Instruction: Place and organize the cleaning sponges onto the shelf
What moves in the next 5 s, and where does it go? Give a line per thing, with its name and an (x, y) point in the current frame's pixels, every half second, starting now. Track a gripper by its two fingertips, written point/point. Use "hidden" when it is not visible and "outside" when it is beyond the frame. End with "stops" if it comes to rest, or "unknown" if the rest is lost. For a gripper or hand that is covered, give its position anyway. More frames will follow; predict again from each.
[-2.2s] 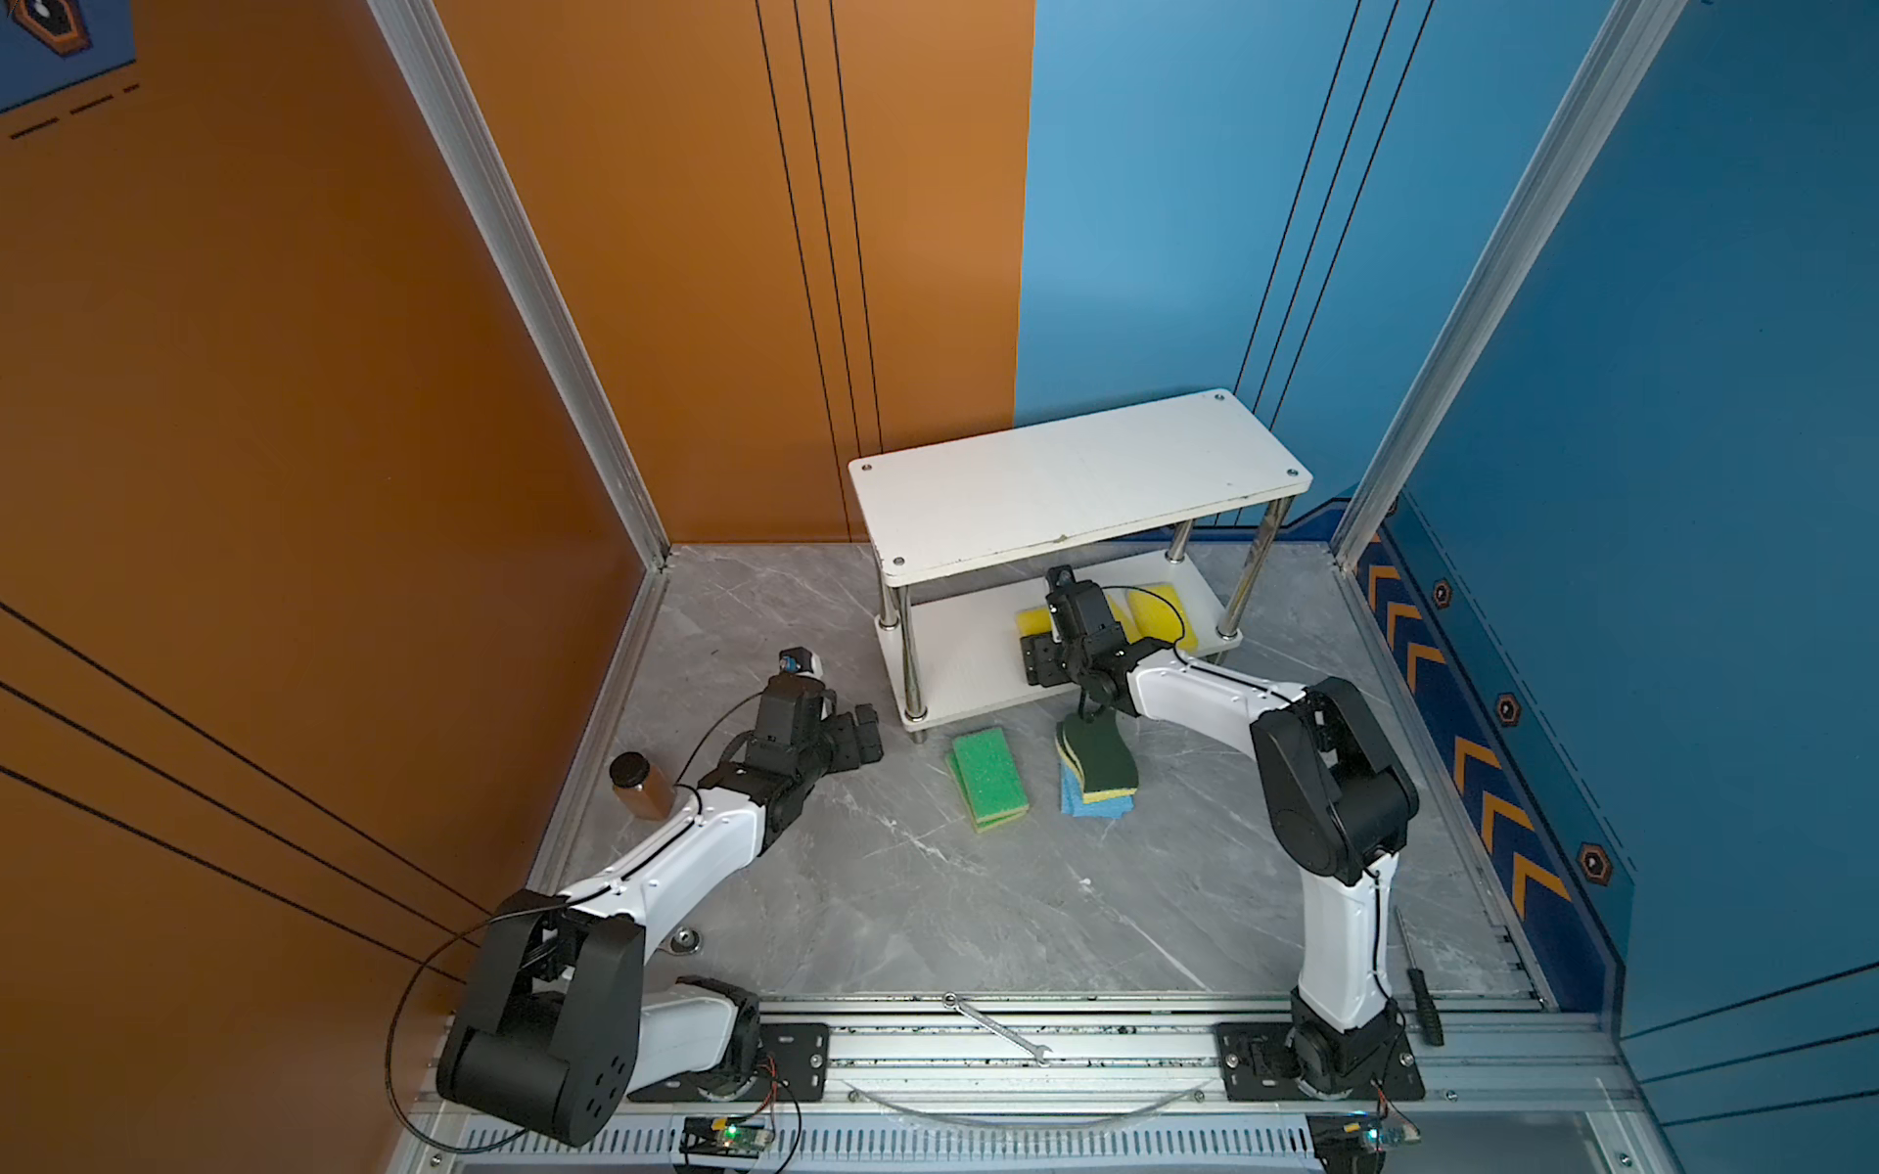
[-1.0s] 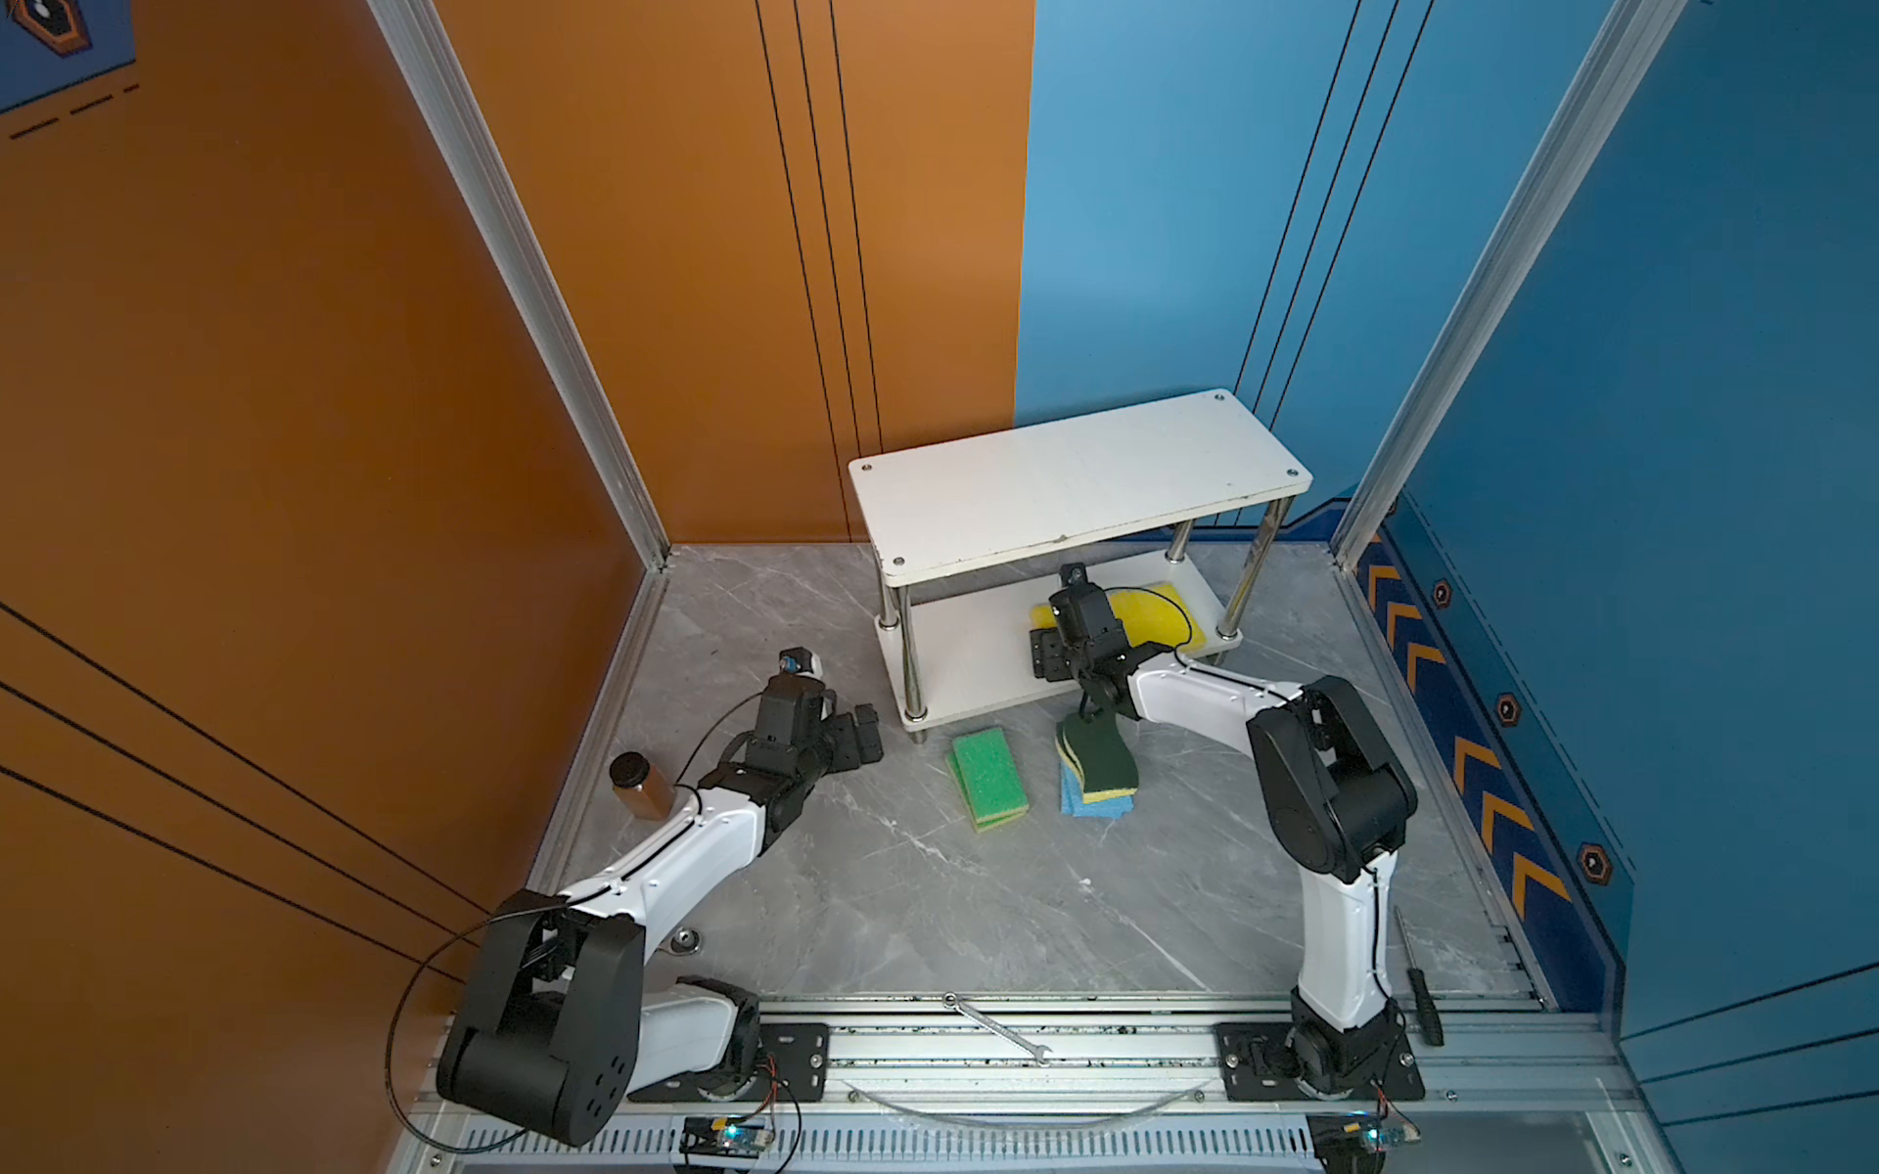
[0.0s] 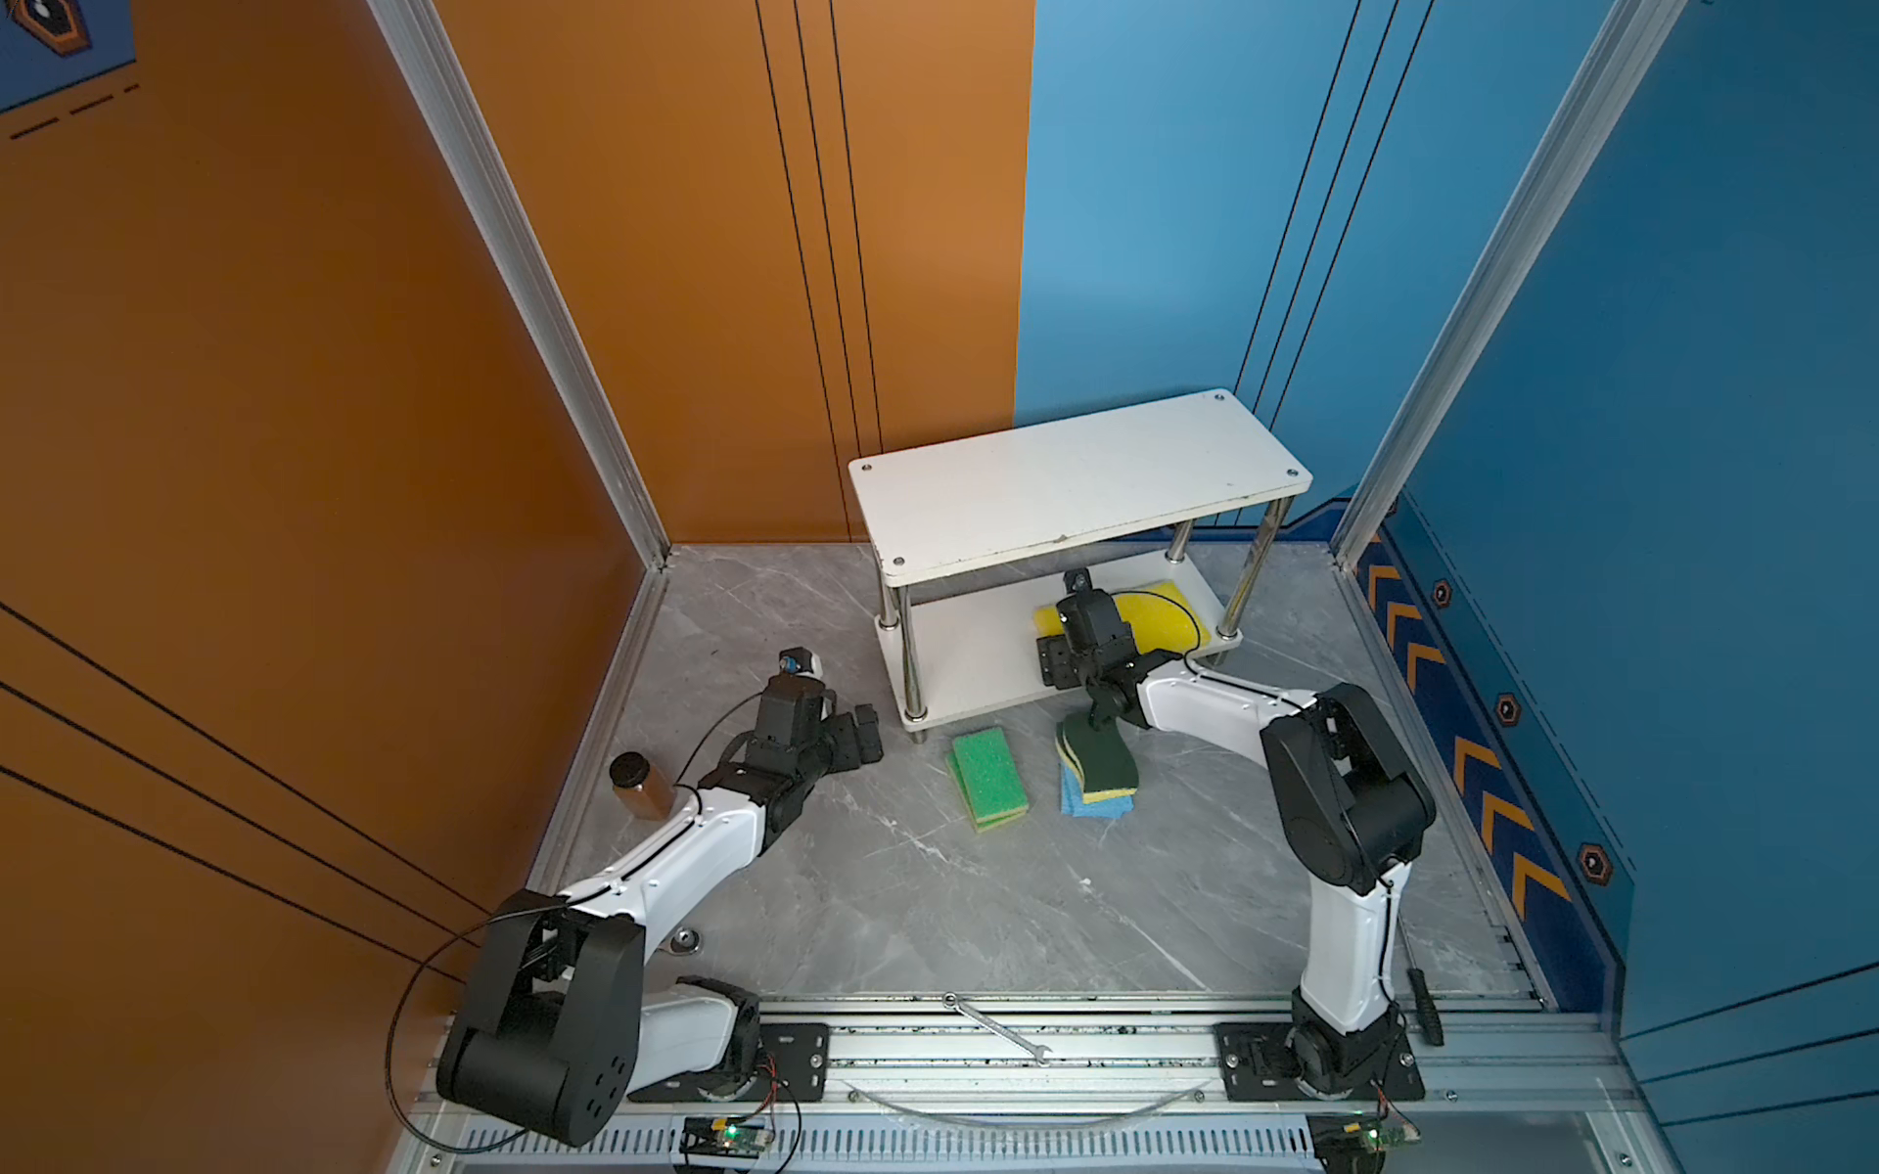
right gripper: (1045, 640)/(1092, 628) (1045, 640)/(1092, 628) (1045, 641)/(1093, 629) (1045, 642)/(1094, 630) (1046, 643)/(1096, 631) (1048, 643)/(1098, 631) (1051, 643)/(1100, 631) (1025, 686)/(1077, 672) (986, 755)/(1036, 737) (968, 786)/(1019, 767) (964, 788)/(1015, 771)

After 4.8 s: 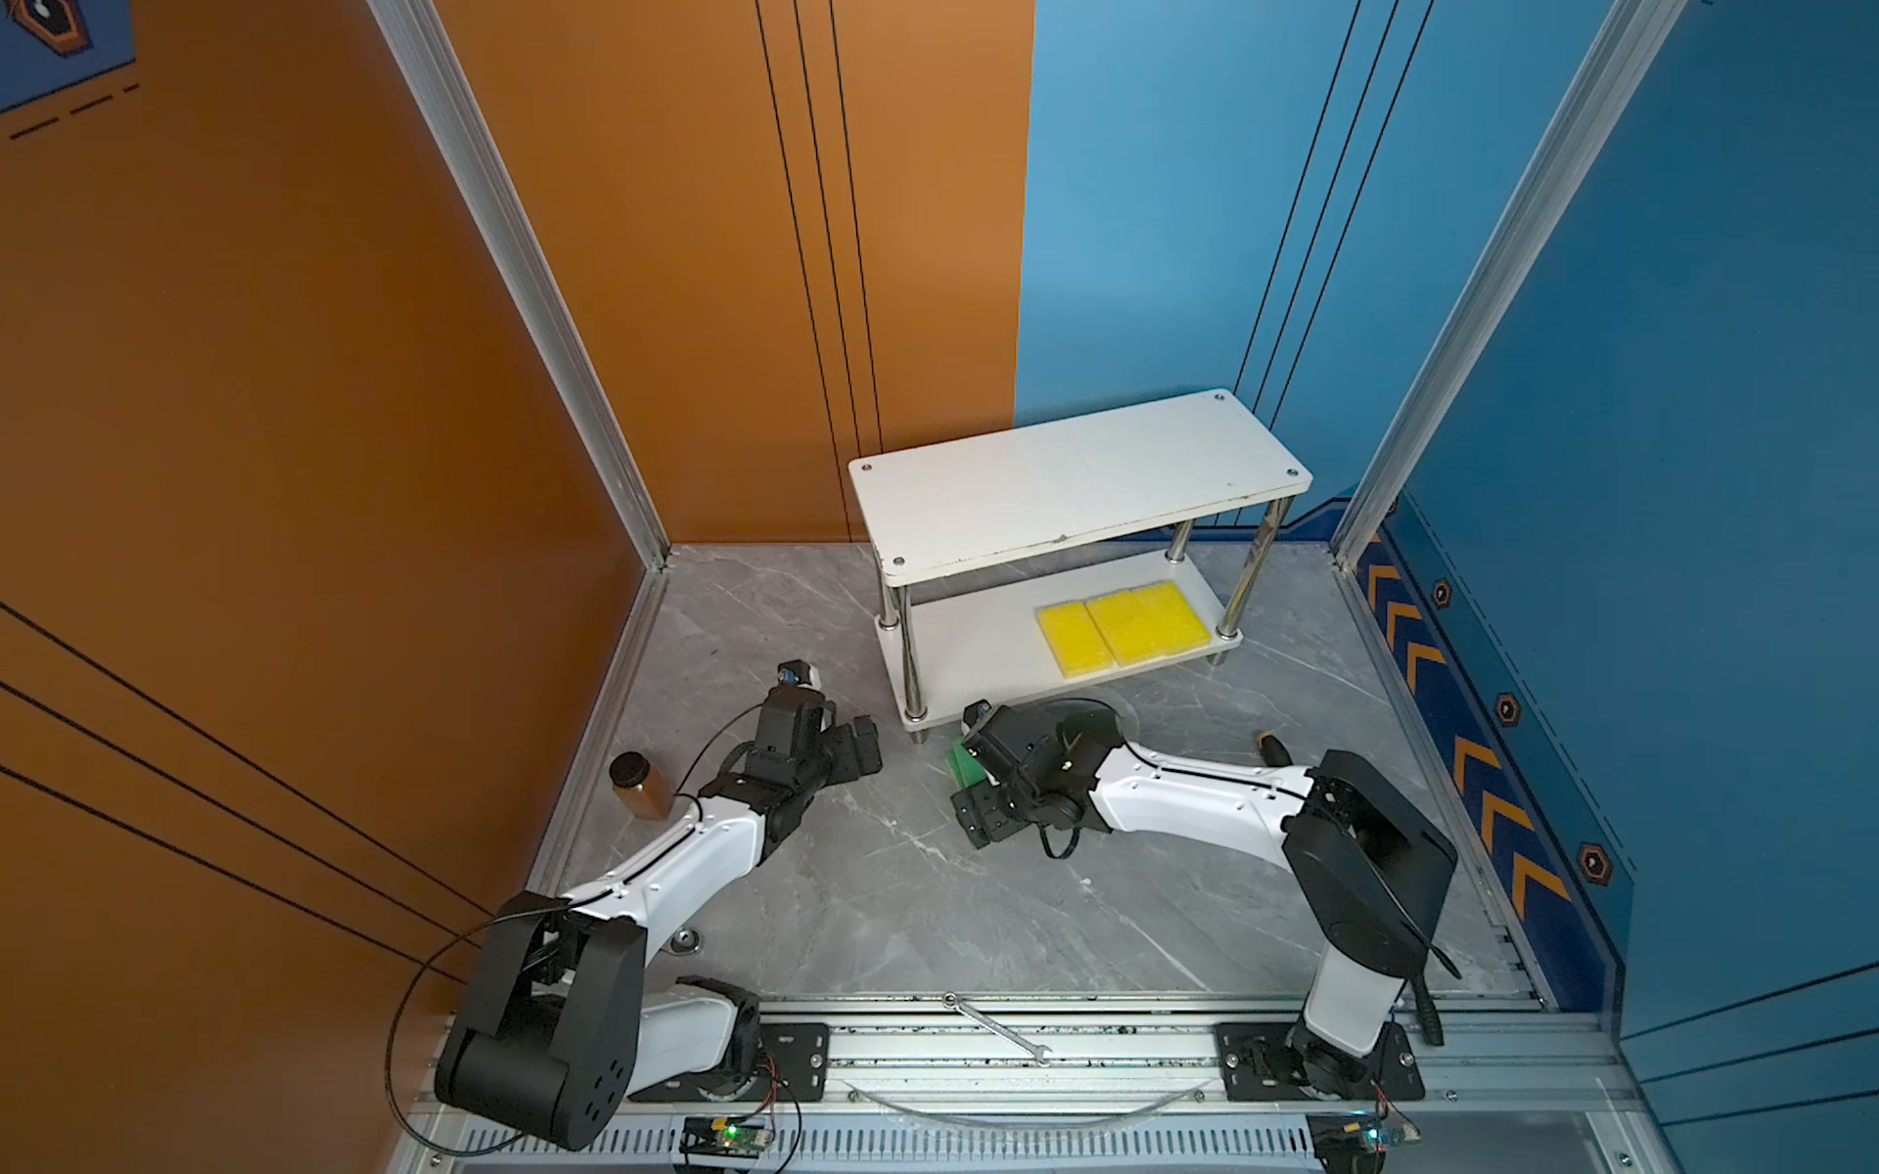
green sponge: (986, 772) (986, 772) (985, 768) (985, 742) (989, 691) (1001, 653) (1011, 641) stops
right gripper: (963, 790)/(1016, 772) (965, 785)/(1013, 769) (968, 782)/(1013, 767) (971, 759)/(1015, 744) (977, 714)/(1018, 696) (987, 674)/(1028, 659) (996, 662)/(1038, 647) stops

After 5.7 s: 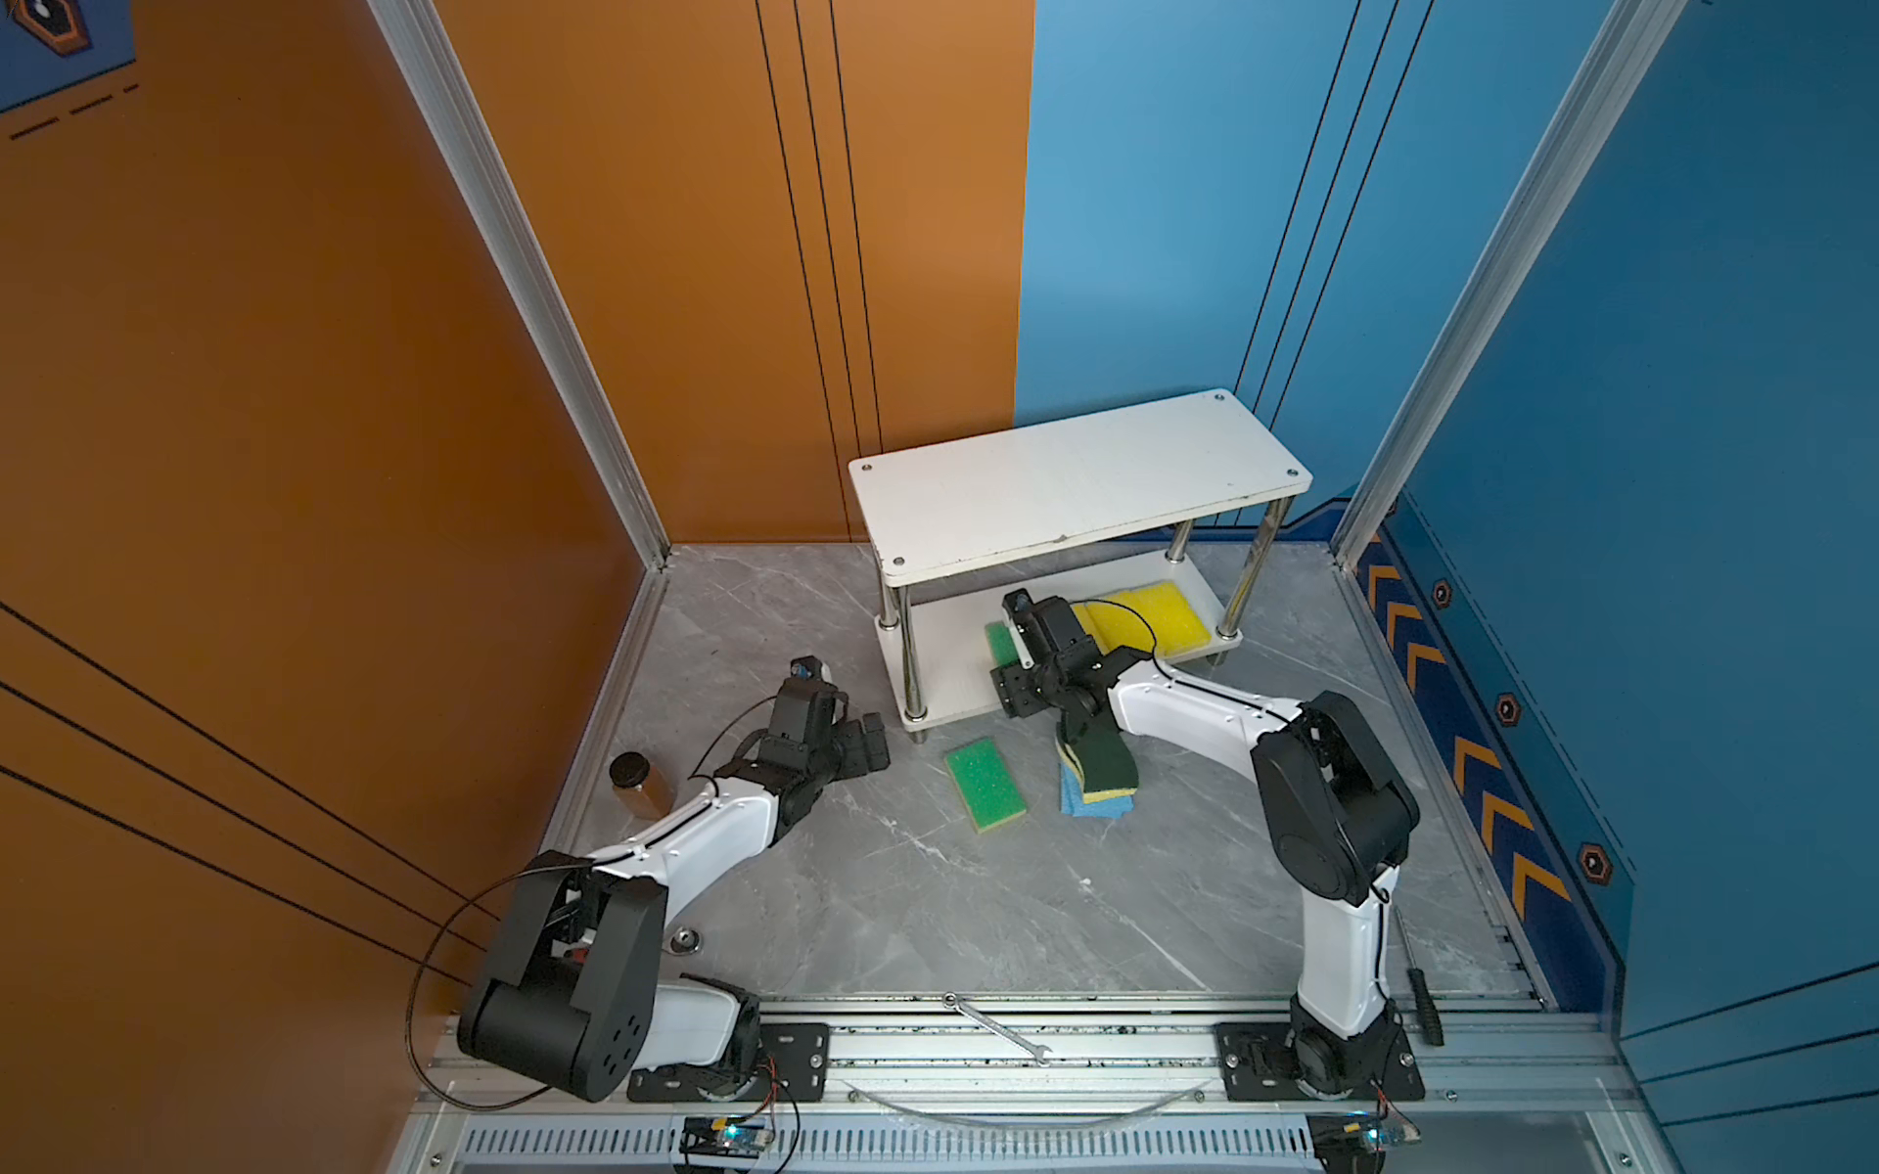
right gripper: (998, 666)/(1042, 652) (998, 666)/(1042, 652) (998, 666)/(1042, 652) (998, 666)/(1045, 649) (995, 705)/(1042, 687) (992, 754)/(1039, 734) (986, 786)/(1033, 765) (977, 790)/(1026, 771) (968, 795)/(1018, 777) (964, 791)/(1013, 774) (966, 773)/(1011, 756)

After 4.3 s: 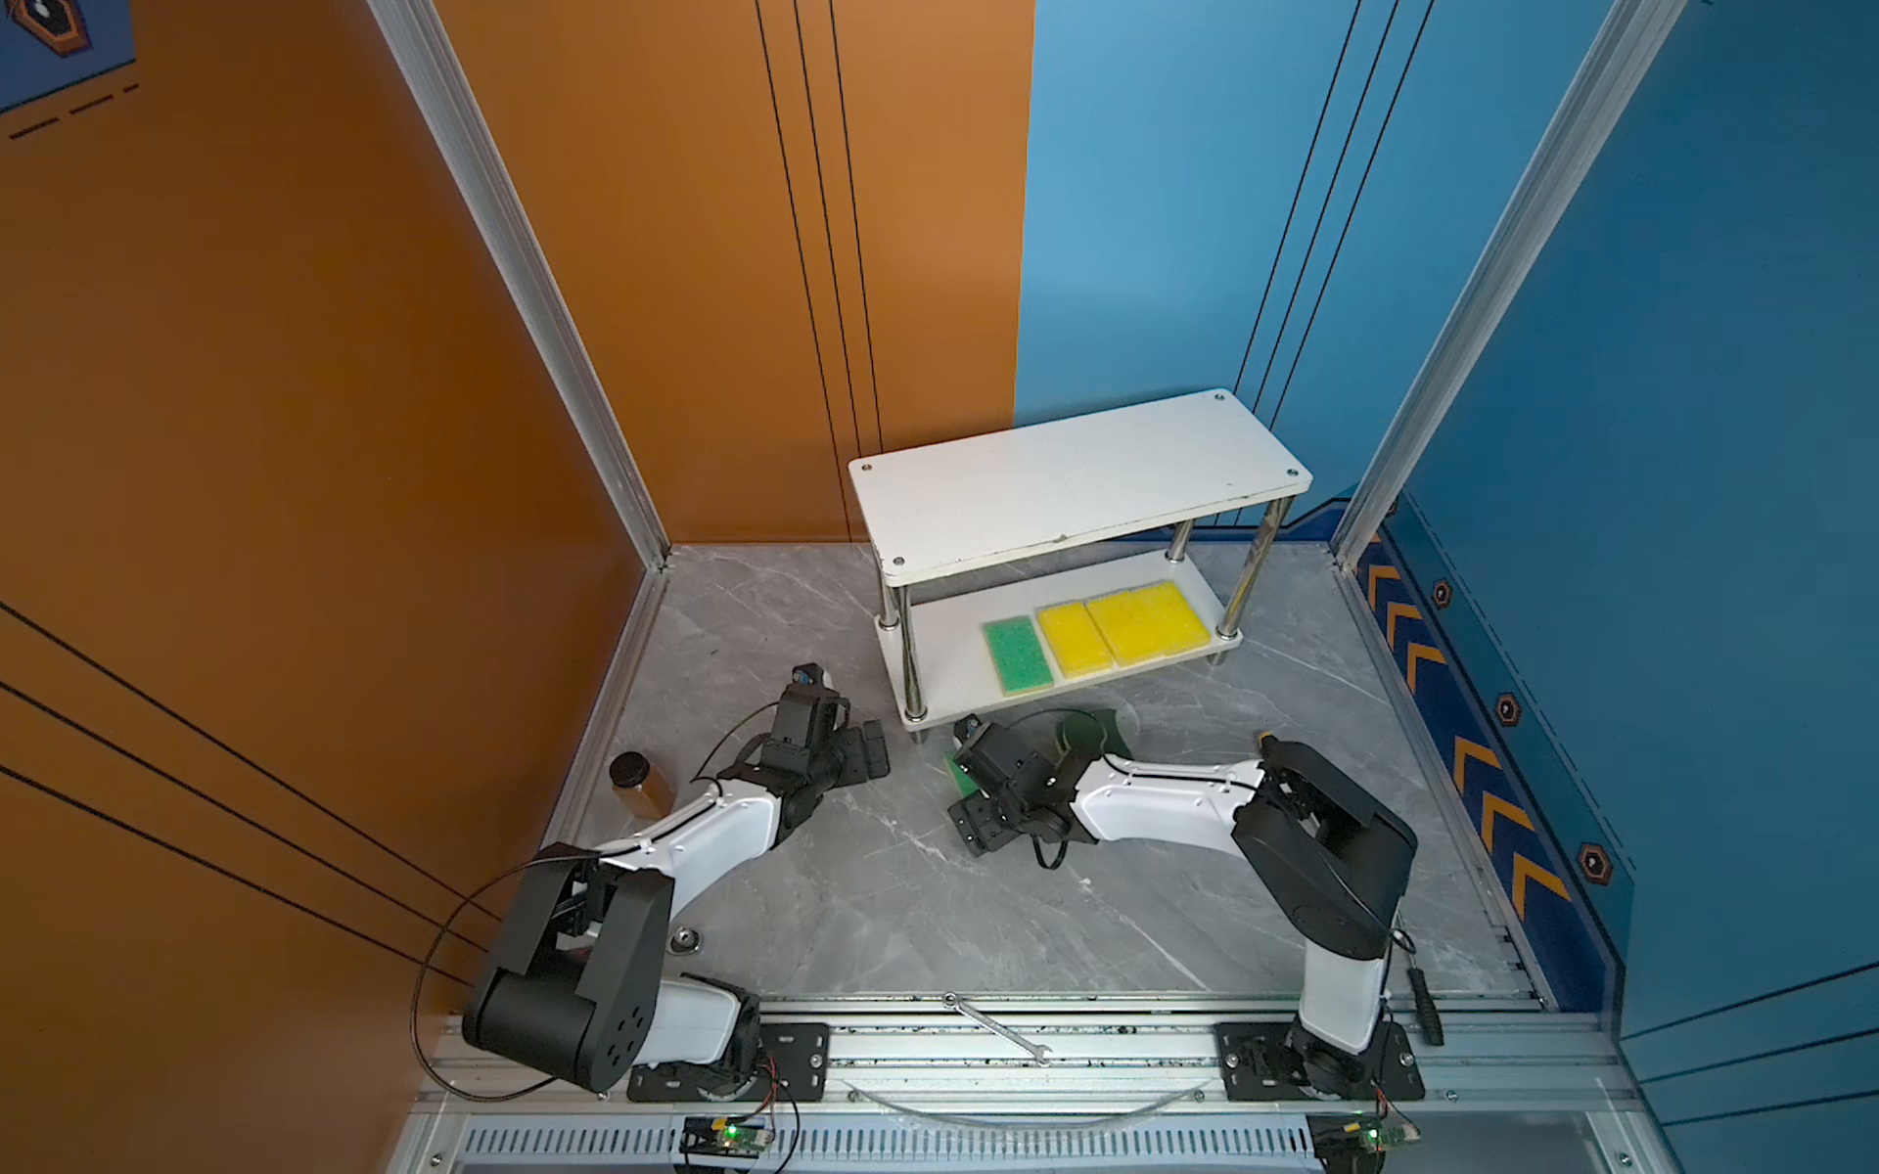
green sponge: (986, 784) (983, 763) (980, 742) (976, 721) (971, 699) (965, 678) (960, 660) stops
right gripper: (963, 798)/(1013, 781) (965, 780)/(1012, 763) (967, 763)/(1011, 745) (967, 744)/(1009, 727) (959, 723)/(1002, 706) (952, 701)/(995, 686) (945, 683)/(989, 668) stops

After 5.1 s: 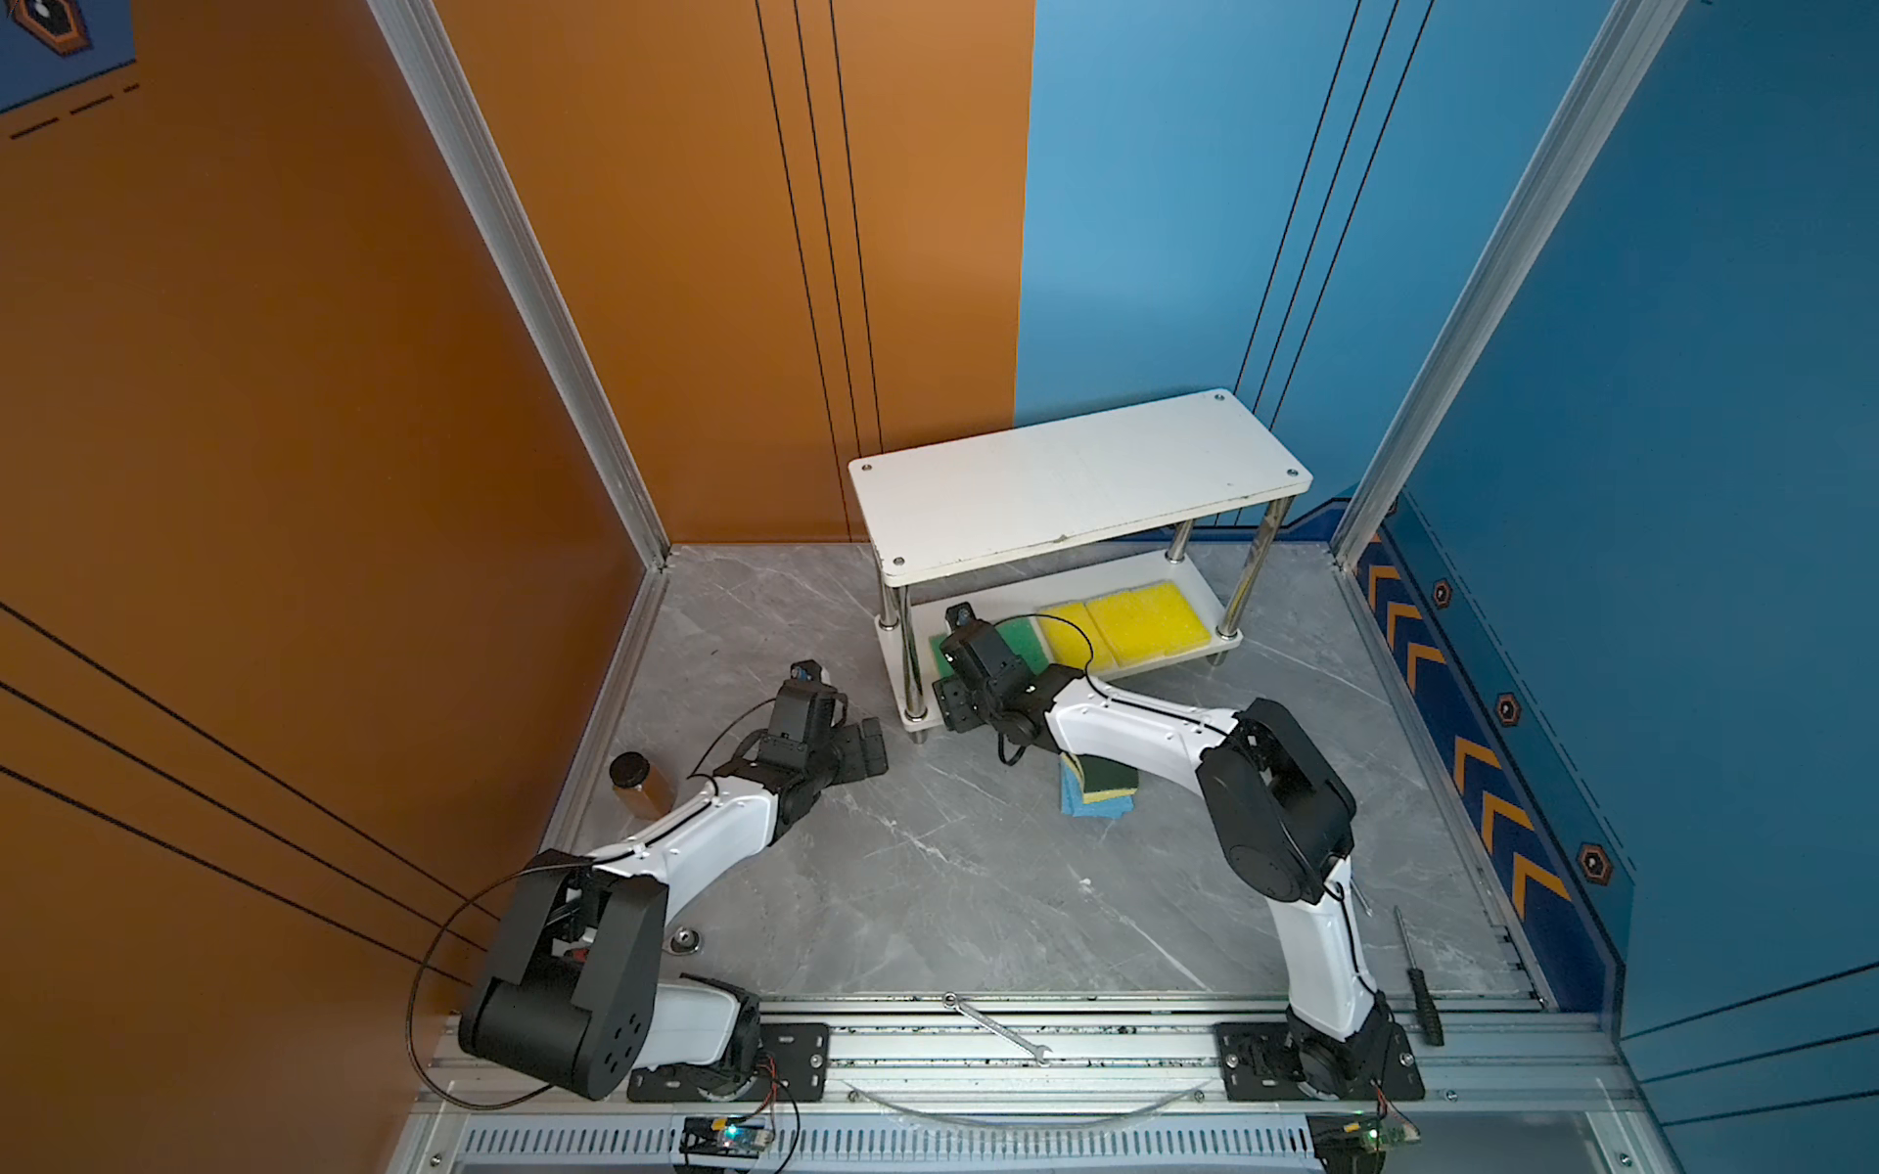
dark green and yellow scouring sponge: (1098, 754) (1098, 754) (1098, 754) (1098, 754) (1098, 754) (1098, 754) (1098, 754) (1098, 754) (1100, 747) (1110, 730) (1153, 682)
right gripper: (939, 681)/(986, 666) (936, 681)/(989, 666) (939, 680)/(992, 665) (958, 684)/(1011, 668) (1015, 704)/(1069, 688) (1069, 731)/(1125, 717) (1072, 750)/(1128, 736) (1070, 757)/(1123, 743) (1079, 754)/(1125, 739) (1096, 743)/(1138, 728) (1140, 702)/(1184, 685)

